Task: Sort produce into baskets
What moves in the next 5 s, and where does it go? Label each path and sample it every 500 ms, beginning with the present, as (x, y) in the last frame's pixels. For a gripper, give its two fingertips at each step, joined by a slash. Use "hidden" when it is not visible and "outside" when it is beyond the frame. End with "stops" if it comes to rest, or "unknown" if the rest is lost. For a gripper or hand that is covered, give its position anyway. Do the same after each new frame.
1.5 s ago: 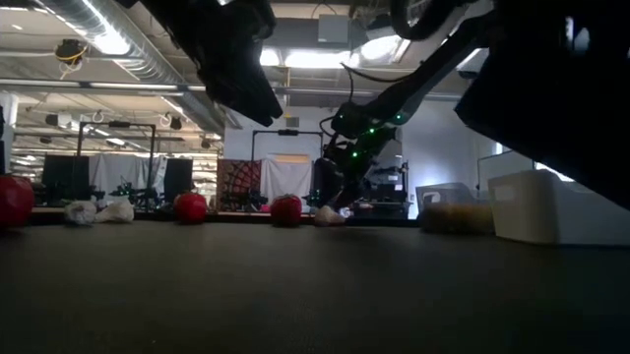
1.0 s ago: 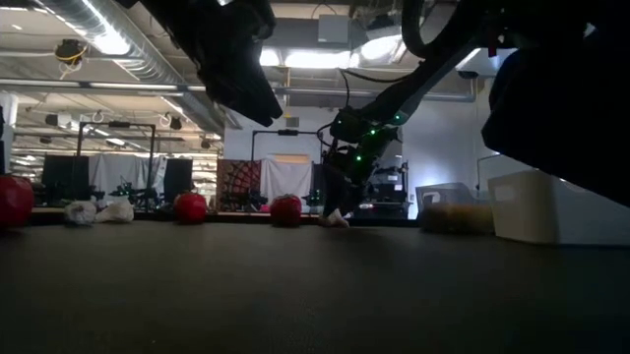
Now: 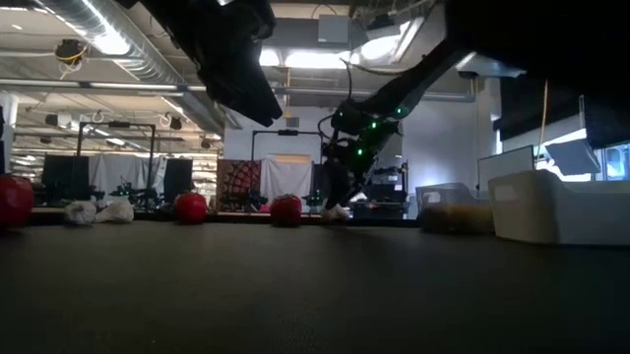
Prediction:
white garlic bulb: (336, 213) (364, 161) (392, 108) (474, 92) (542, 141) (580, 184) hidden hidden hidden hidden hidden
left gripper: (269, 125)/(282, 114) (273, 121)/(283, 110) (277, 117)/(283, 106) (278, 117)/(285, 106) (278, 117)/(286, 105) (278, 117)/(286, 105) (278, 117)/(286, 105) (274, 117)/(283, 106) (255, 119)/(267, 111) (236, 122)/(250, 115) (184, 137)/(201, 141)
right gripper: (328, 209)/(342, 206) (359, 155)/(370, 152) (390, 101)/(399, 97) (472, 84)/(480, 80) (541, 136)/(549, 132) (564, 181)/(571, 177) (571, 189)/(582, 187) (567, 189)/(581, 189) (520, 157)/(530, 163) (473, 125)/(480, 136) (430, 88)/(434, 104)

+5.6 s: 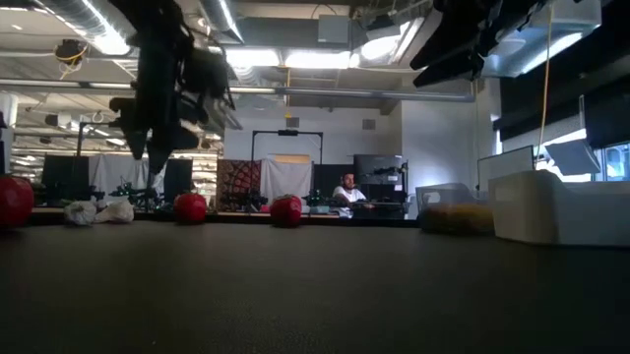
white garlic bulb: (116, 211) (116, 211) (115, 211) (121, 206) (133, 196) (159, 160) (190, 120) (250, 68) (283, 41) (317, 15) (325, 19)
left gripper: (138, 159)/(155, 174) (120, 187)/(135, 203) (112, 205)/(123, 219) (118, 205)/(126, 216) (131, 196)/(137, 206) (162, 159)/(167, 162) (189, 125)/(194, 125) (251, 71)/(258, 64) (284, 47)/(291, 33) (317, 24)/(325, 3) (320, 26)/(329, 6)
right gripper: (411, 67)/(414, 85) (411, 67)/(414, 85) (414, 77)/(417, 93) (415, 83)/(418, 98) (415, 83)/(418, 98) (416, 84)/(419, 99) (416, 84)/(419, 99) (406, 89)/(409, 104) (368, 62)/(369, 81) (330, 35)/(328, 58) (322, 31)/(325, 47)

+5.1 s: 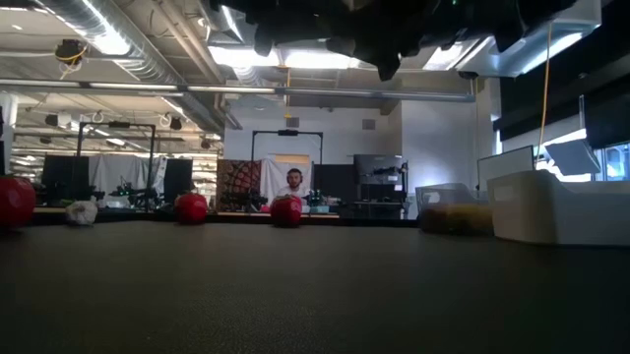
white garlic bulb: (327, 20) (363, 34) (398, 48) (472, 88) (551, 141) (565, 174) hidden hidden hidden hidden hidden
left gripper: (321, 27)/(330, 7) (311, 41)/(320, 20) (301, 56)/(310, 32) (296, 68)/(306, 42) stops
right gripper: (320, 30)/(325, 44) (360, 45)/(362, 57) (400, 59)/(399, 70) (480, 95)/(481, 106) (566, 145)/(569, 155) (576, 184)/(584, 188) (565, 185)/(579, 179) (563, 184)/(576, 186) (553, 175)/(564, 183) (490, 127)/(503, 139) (438, 72)/(441, 84)

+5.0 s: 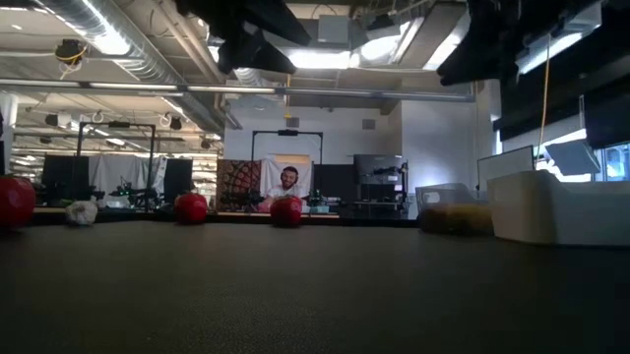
white garlic bulb: (81, 212) (81, 212) (81, 212) (81, 212) (81, 212) (81, 212) (81, 212) (85, 212) (109, 195) (167, 146) (236, 98)
left gripper: (296, 71)/(310, 42) (264, 84)/(275, 64) (201, 99)/(215, 89) (133, 134)/(149, 144) (109, 161)/(119, 177) (93, 190)/(95, 203) (84, 204)/(84, 216) (78, 215)/(78, 225) (100, 199)/(100, 207) (163, 149)/(167, 151) (233, 106)/(240, 91)
right gripper: (438, 72)/(441, 84) (423, 96)/(429, 106) (400, 100)/(405, 110) (400, 100)/(405, 110) (400, 100)/(405, 110) (400, 100)/(405, 110) (400, 100)/(405, 110) (400, 100)/(405, 110) (398, 100)/(403, 111) (382, 95)/(387, 111) (346, 70)/(351, 88)

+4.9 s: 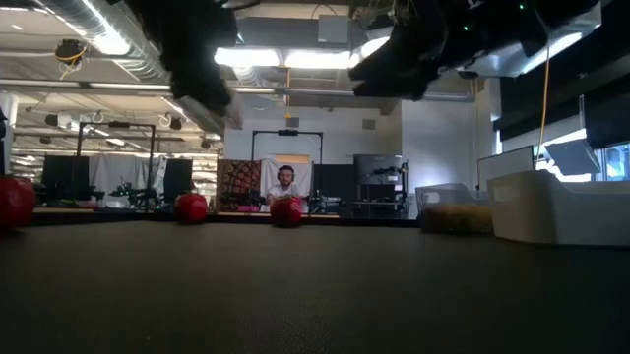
white garlic bulb: (226, 106) (277, 64) (317, 61) (318, 61) (335, 55) (443, 82) (545, 140) hidden hidden hidden hidden
left gripper: (222, 114)/(230, 100) (275, 75)/(277, 54) (317, 74)/(322, 54) (314, 76)/(318, 52) (287, 88)/(288, 57) (273, 110)/(275, 87) (274, 109)/(276, 86) (274, 109)/(276, 86) (275, 109)/(276, 86) (264, 111)/(262, 89) (197, 88)/(201, 64)
right gripper: (348, 74)/(353, 93) (336, 55)/(342, 67) (323, 63)/(333, 74) (321, 69)/(325, 75) (346, 65)/(350, 72) (460, 81)/(462, 89) (564, 131)/(569, 139) (563, 153)/(572, 163) (561, 175)/(575, 187) (508, 137)/(521, 152) (438, 93)/(442, 107)

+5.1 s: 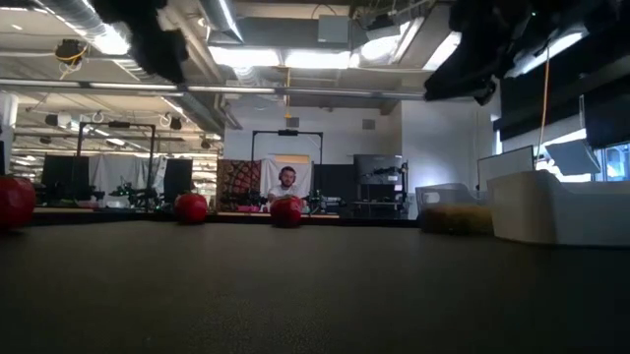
yellow lemon: hidden hidden hidden hidden hidden hidden (156, 71) (249, 13) (276, 7) (301, 8) (317, 16)
left gripper: (181, 83)/(187, 57) outside outside outside outside outside (148, 71)/(178, 66) (236, 27)/(271, 17) (266, 18)/(284, 2) (293, 20)/(307, 1) (308, 30)/(319, 6)
right gripper: (424, 85)/(425, 98) (419, 101)/(420, 113) (414, 117)/(415, 128) (412, 120)/(414, 131) (412, 120)/(414, 131) (412, 120)/(414, 131) (399, 95)/(403, 119) (365, 56)/(367, 83) (339, 44)/(341, 76) (326, 25)/(324, 62) (317, 11)/(318, 42)

